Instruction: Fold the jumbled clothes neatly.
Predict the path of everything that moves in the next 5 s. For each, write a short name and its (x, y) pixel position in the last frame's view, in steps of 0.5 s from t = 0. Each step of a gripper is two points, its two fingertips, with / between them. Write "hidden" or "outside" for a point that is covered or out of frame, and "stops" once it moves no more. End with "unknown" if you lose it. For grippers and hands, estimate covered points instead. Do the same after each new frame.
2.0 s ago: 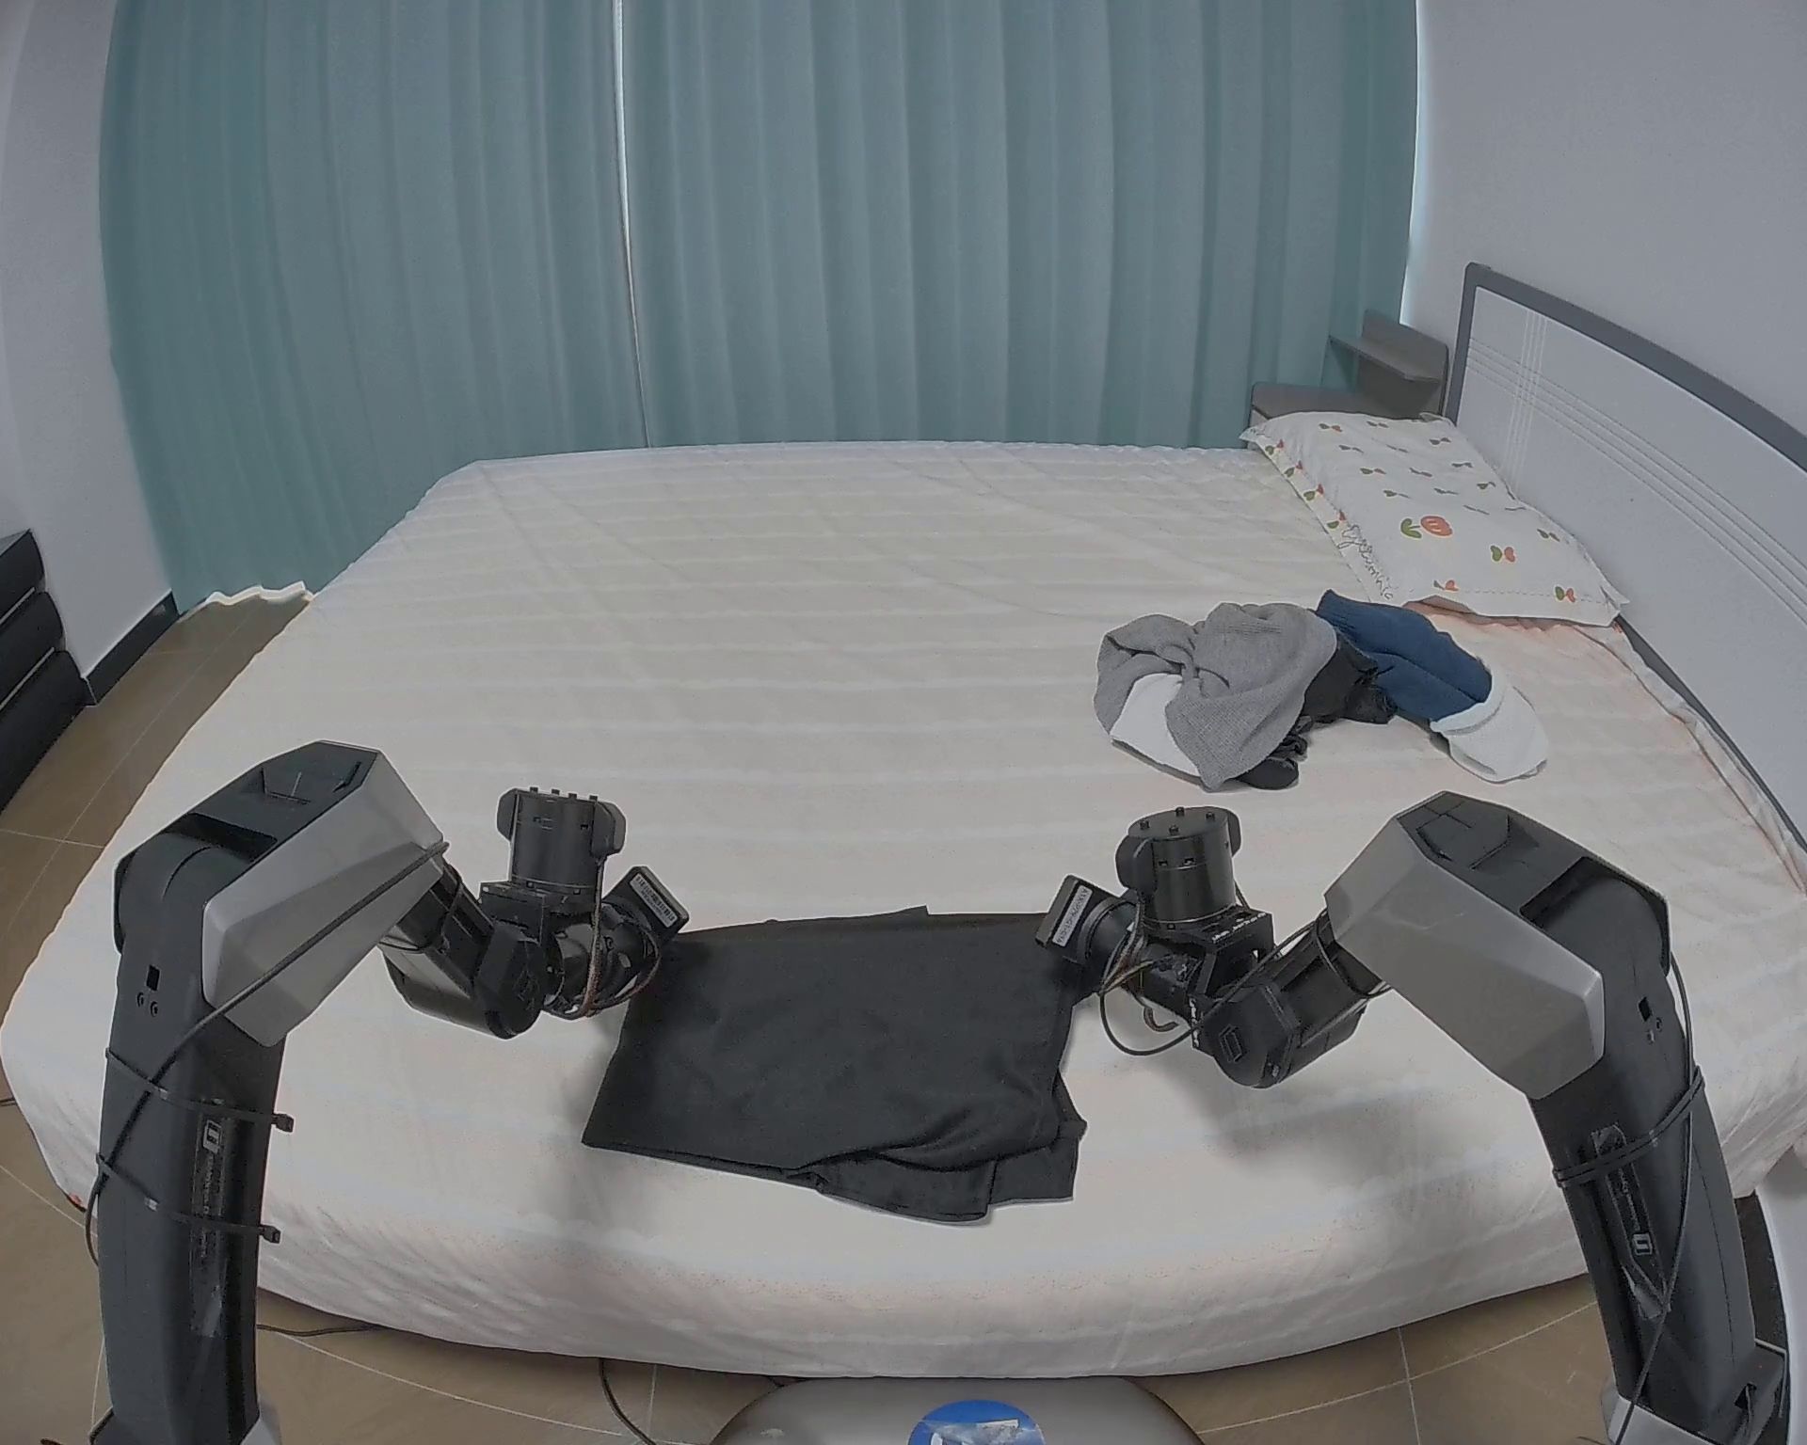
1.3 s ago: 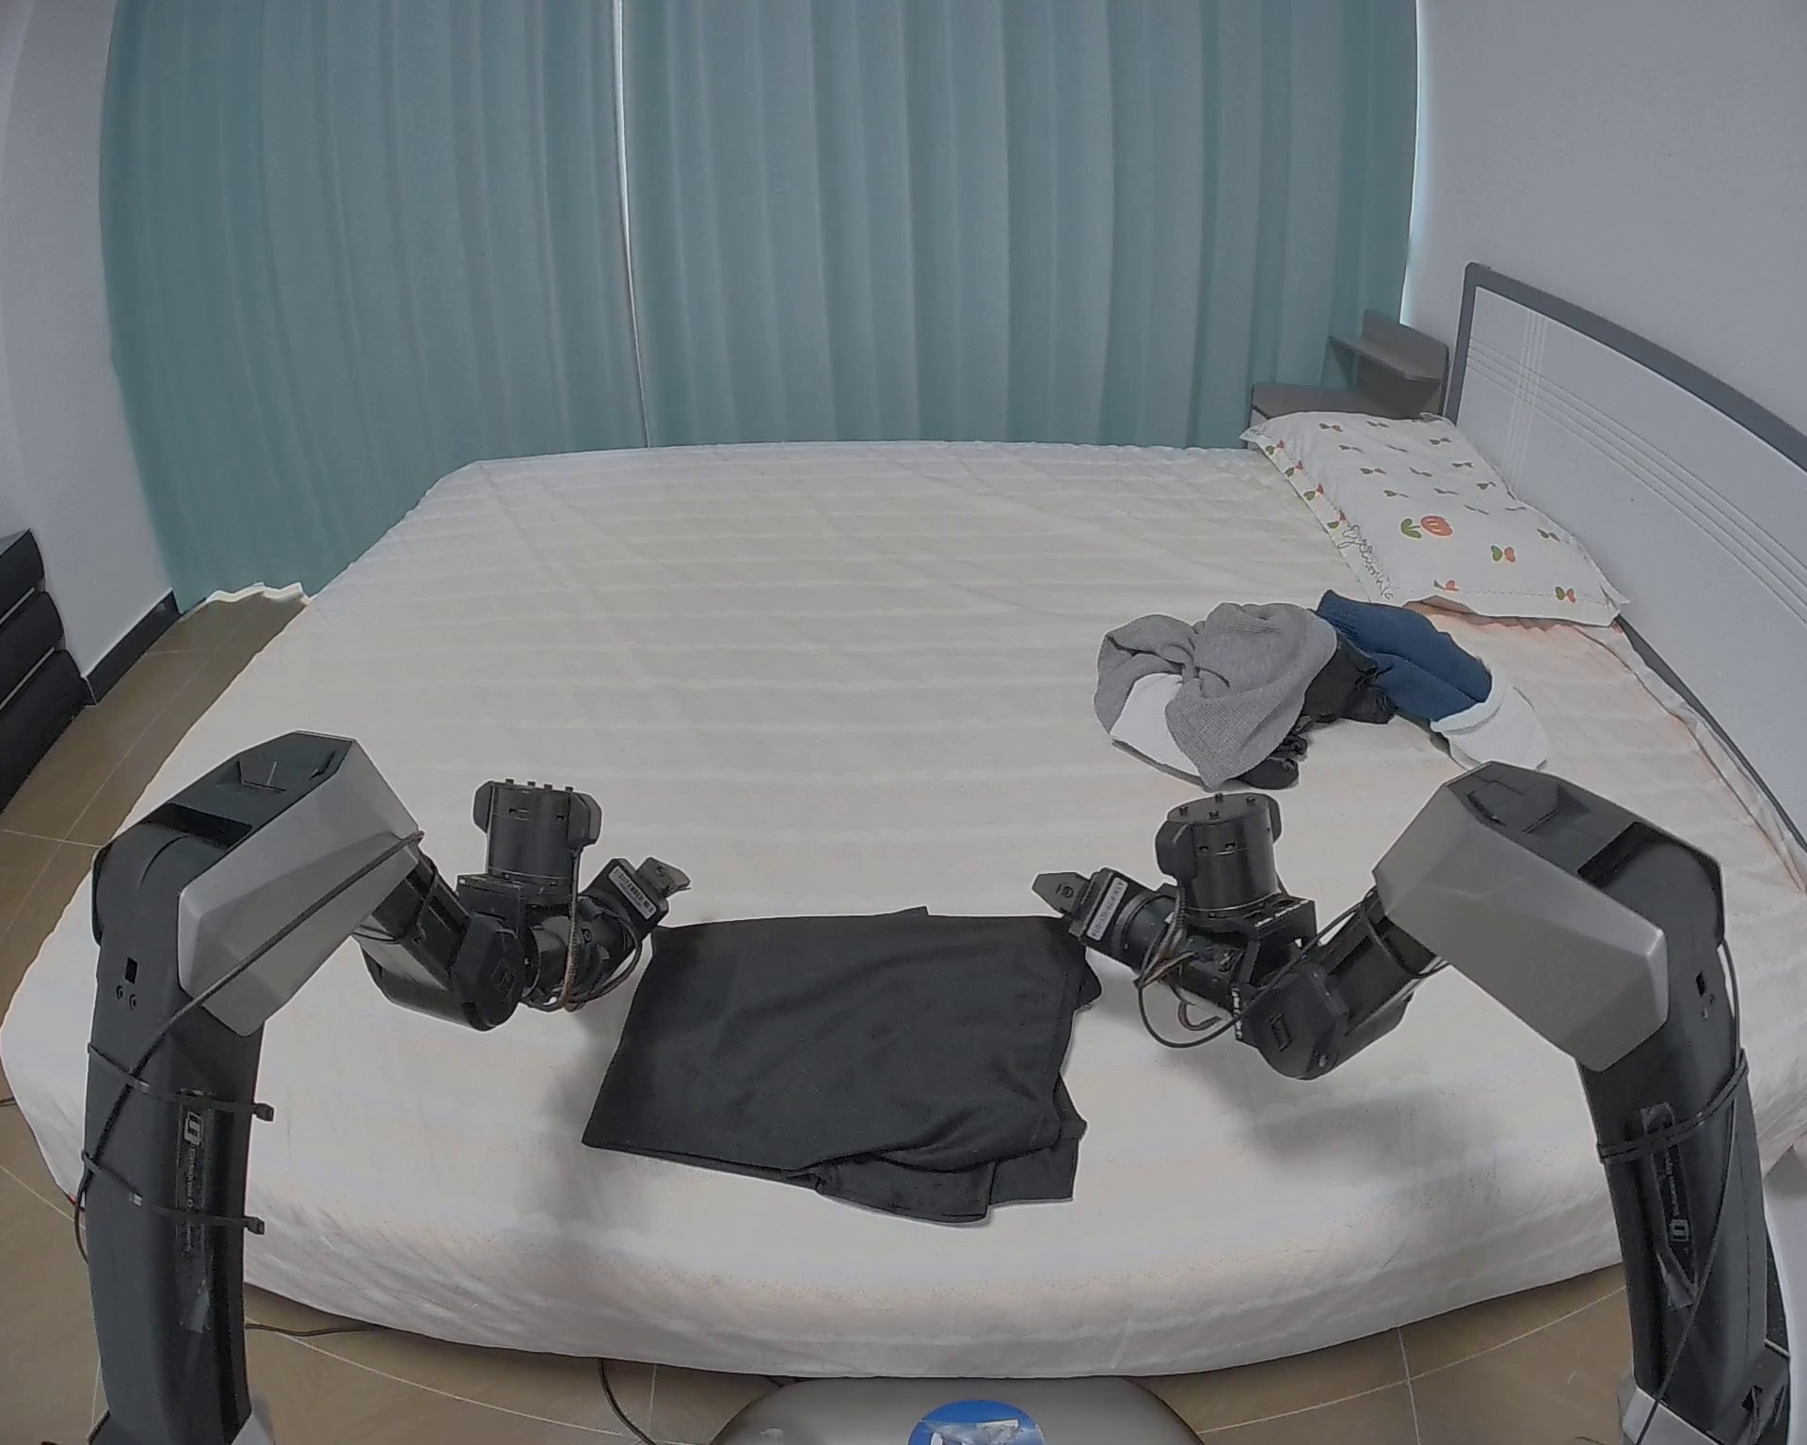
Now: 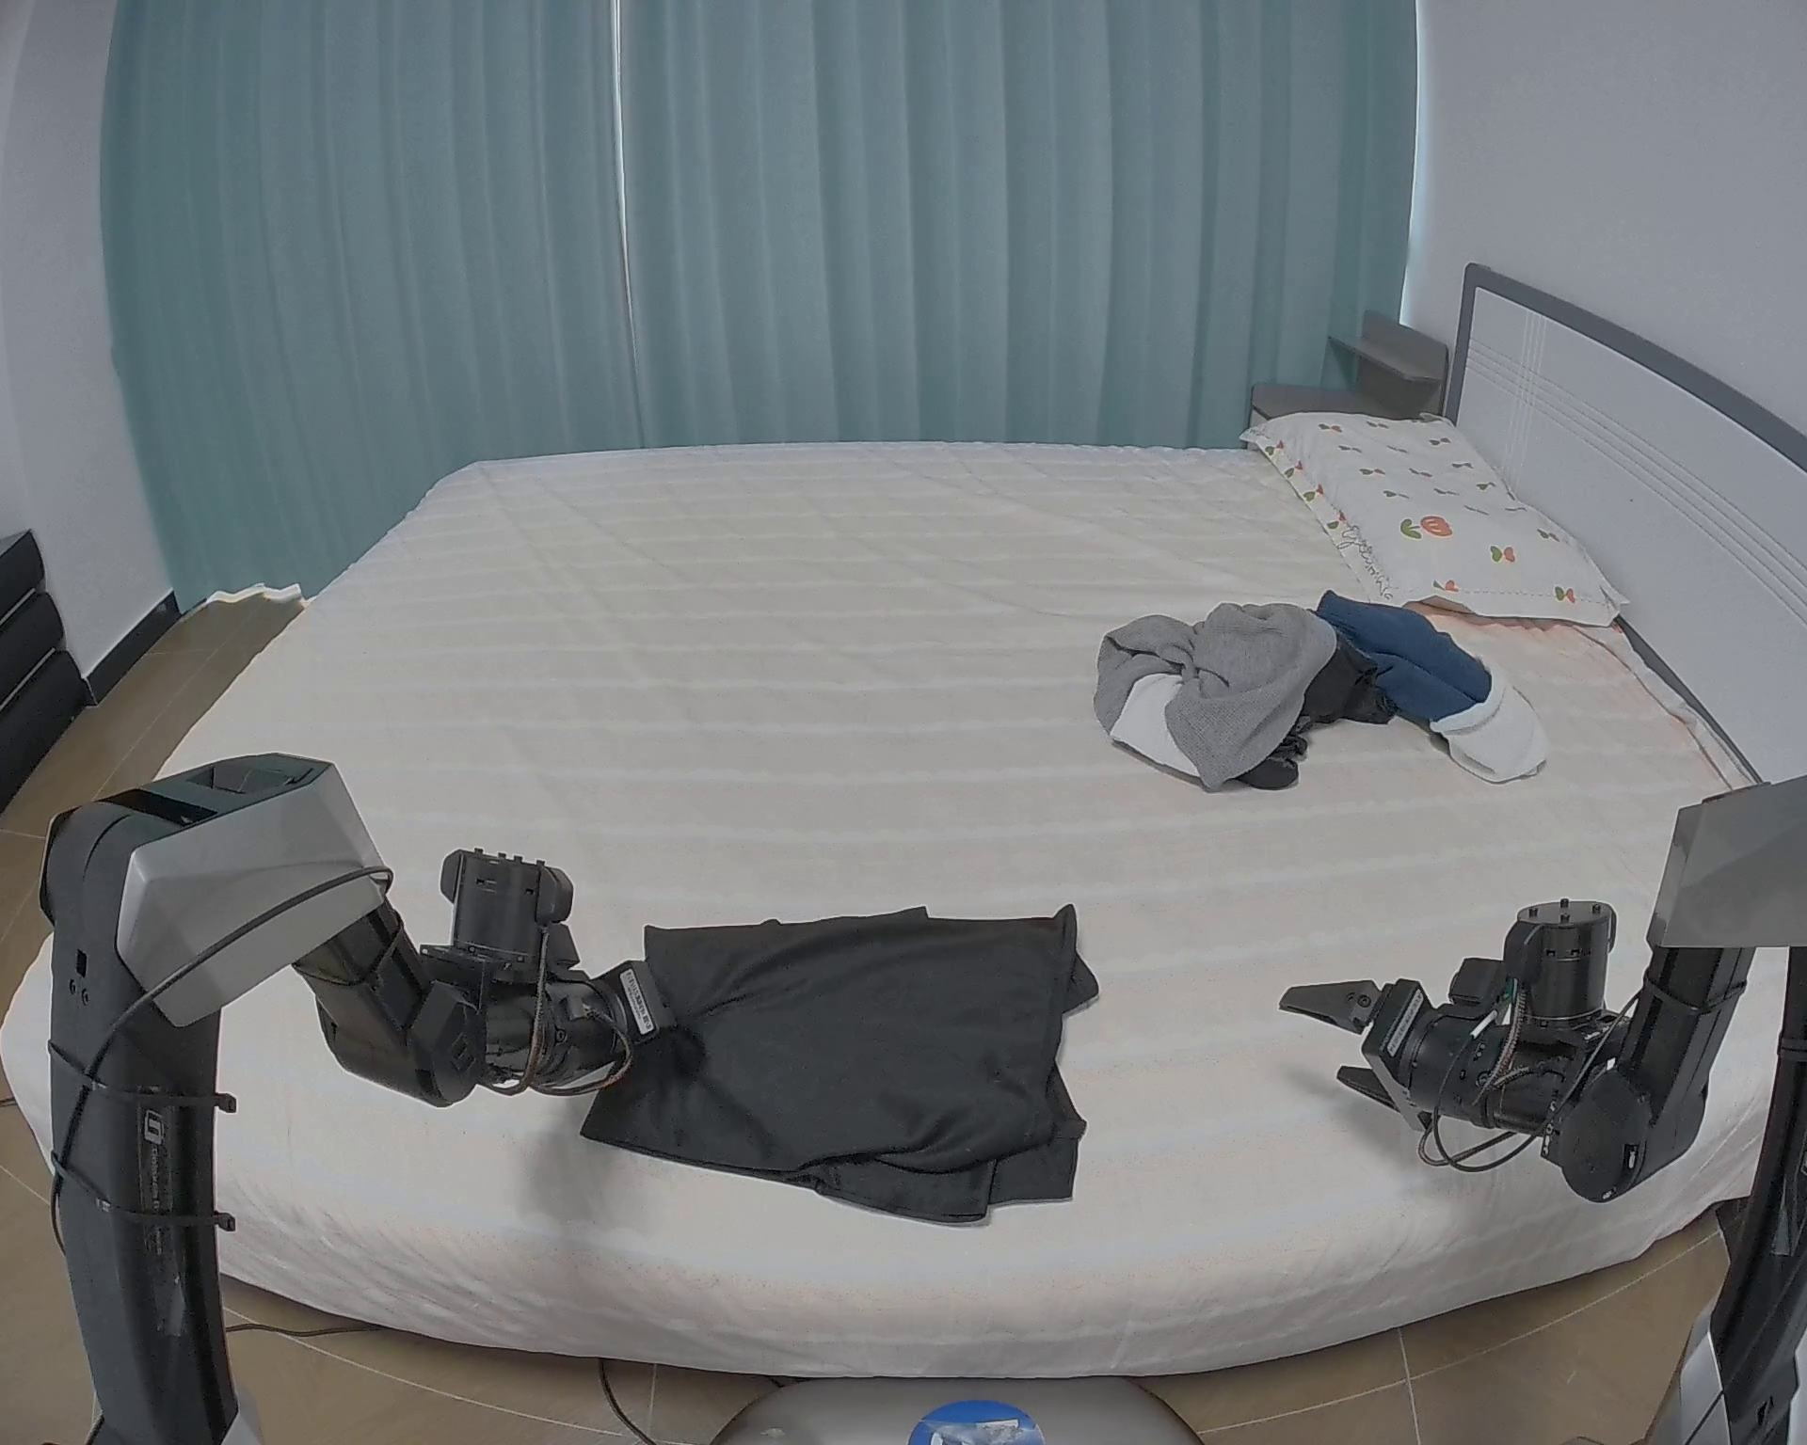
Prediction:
black folded shirt: (847, 1056) (844, 1056) (845, 1056) (852, 1060) (845, 1067) (836, 1075) (830, 1089) stops
robot's left gripper: (661, 1023)/(669, 1019) (645, 1011)/(651, 1008) (642, 1017)/(649, 1013) (639, 1021)/(646, 1018) (626, 1042)/(633, 1039) (610, 1058)/(617, 1055) (604, 1073)/(612, 1070) (586, 1090)/(639, 1074) (556, 1033)/(660, 974) (586, 1010)/(668, 947) (614, 976)/(618, 972)

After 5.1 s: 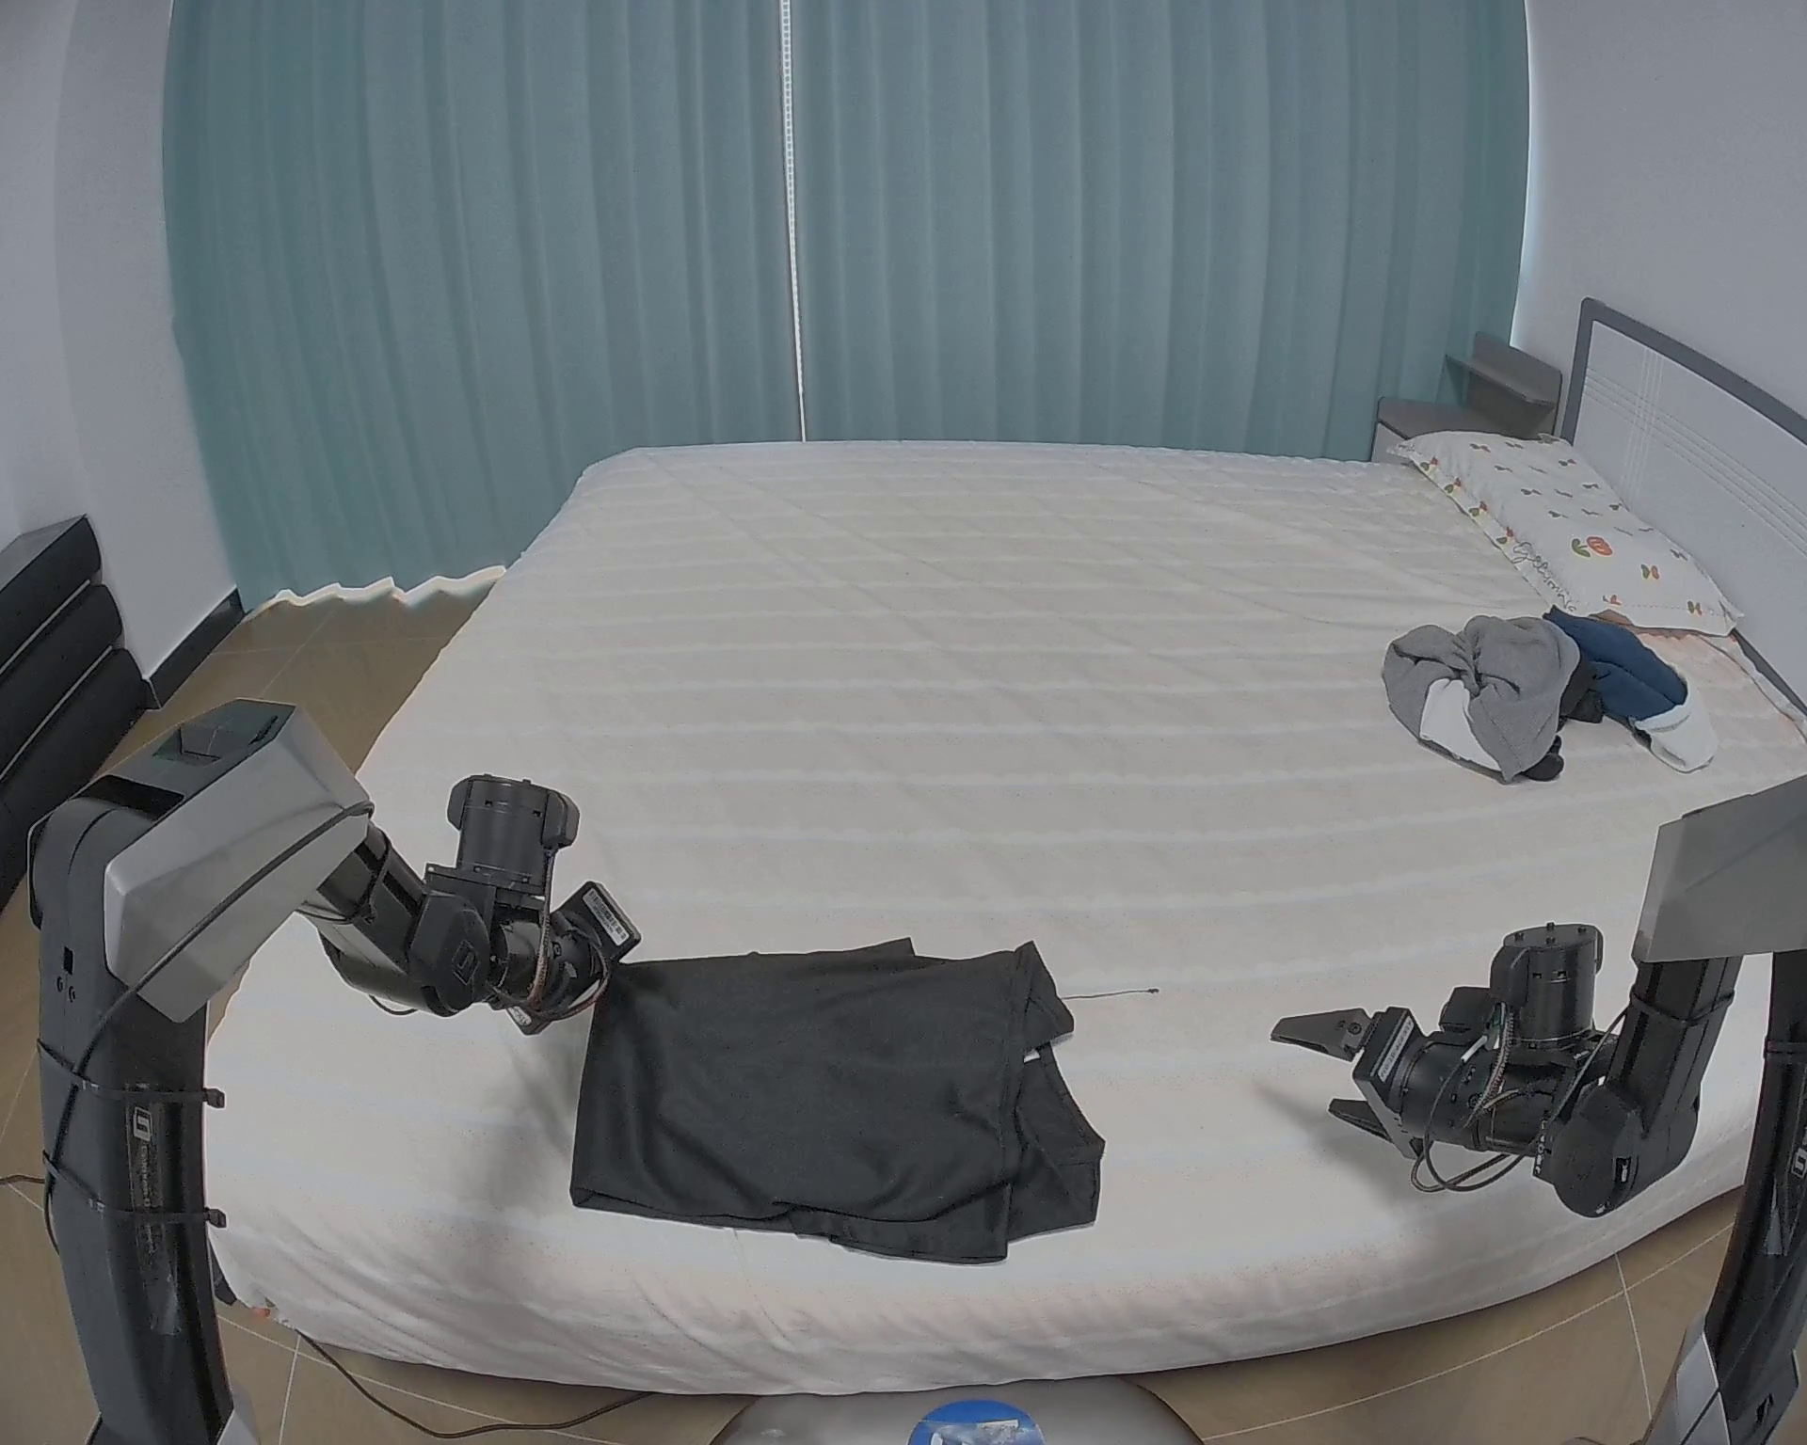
robot's left gripper: (604, 964)/(609, 960) (587, 960)/(591, 956) (543, 974)/(625, 898) (460, 849)/(548, 752) (305, 786)/(409, 684) (39, 842)/(145, 772) outside outside/(28, 1102) (61, 1188)/(178, 1228) (10, 1179)/(129, 1204) outside/(54, 1158)
robot's right gripper: (1282, 1018)/(1335, 1092) (1281, 1018)/(1335, 1092) (1290, 972)/(1344, 1046) (1405, 859)/(1458, 937) (1607, 896)/(1654, 934) (1716, 1151)/(1782, 1089) (1726, 1195)/outside (1683, 1211)/(1792, 1130) stops

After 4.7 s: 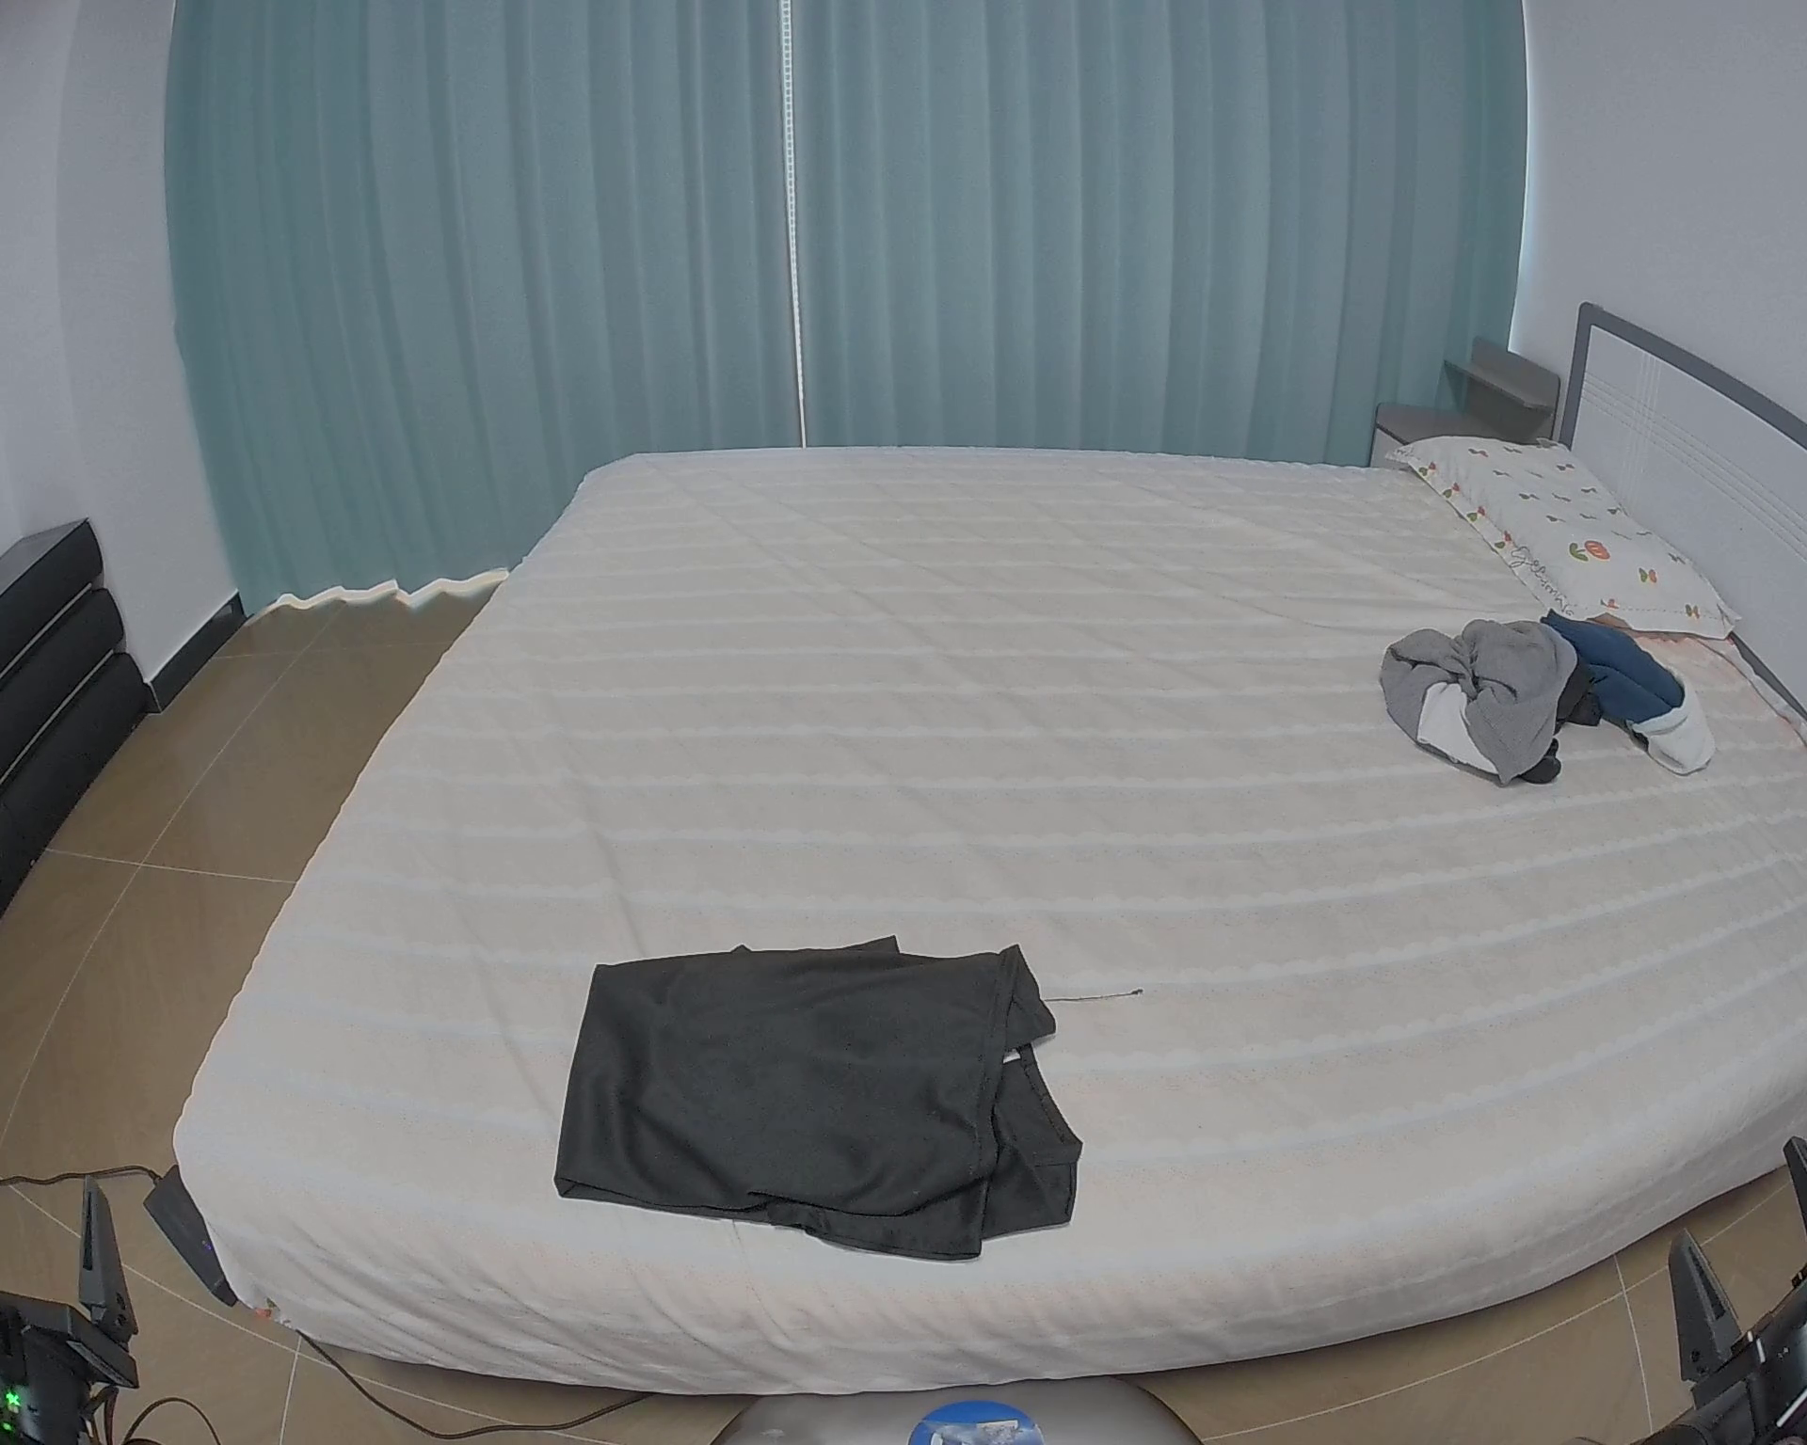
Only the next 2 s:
robot's left gripper: outside/(97, 1187) outside/(108, 1186) (150, 1221)/(258, 1314) (99, 1208)/(226, 1290) (91, 1204)/(221, 1277)

